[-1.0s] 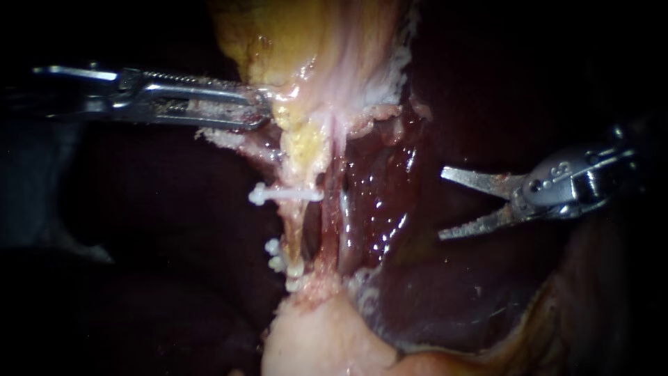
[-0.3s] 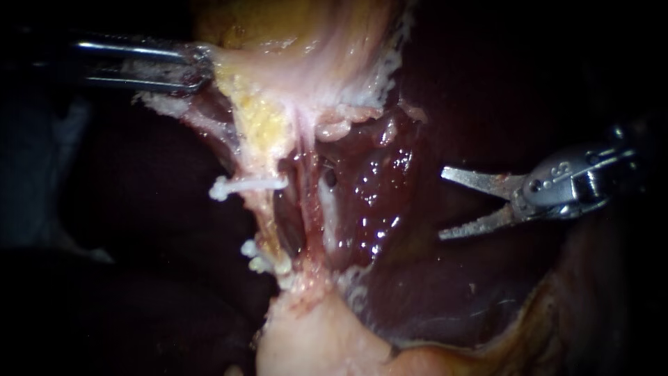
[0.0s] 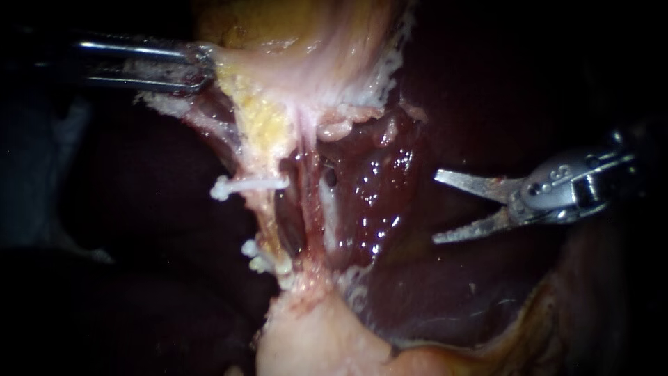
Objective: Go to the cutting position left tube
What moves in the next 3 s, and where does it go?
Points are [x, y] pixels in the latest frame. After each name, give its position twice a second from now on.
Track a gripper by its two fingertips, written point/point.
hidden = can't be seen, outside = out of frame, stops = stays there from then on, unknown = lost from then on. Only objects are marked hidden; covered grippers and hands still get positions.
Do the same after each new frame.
duct with white clips: [264, 205] [266, 206] [267, 207] [267, 208] [262, 211] [256, 214] [251, 227]
left gripper: [214, 53]/[212, 78] [217, 56]/[214, 81] [220, 60]/[217, 84] [221, 61]/[218, 85] [222, 61]/[219, 85] [222, 62]/[219, 86] [220, 66]/[217, 91]
right gripper: [436, 174]/[433, 239] [371, 198]/[365, 264] [315, 212]/[303, 275] [278, 208]/[264, 265] [231, 205]/[220, 260] [202, 204]/[196, 258] [188, 220]/[182, 279]

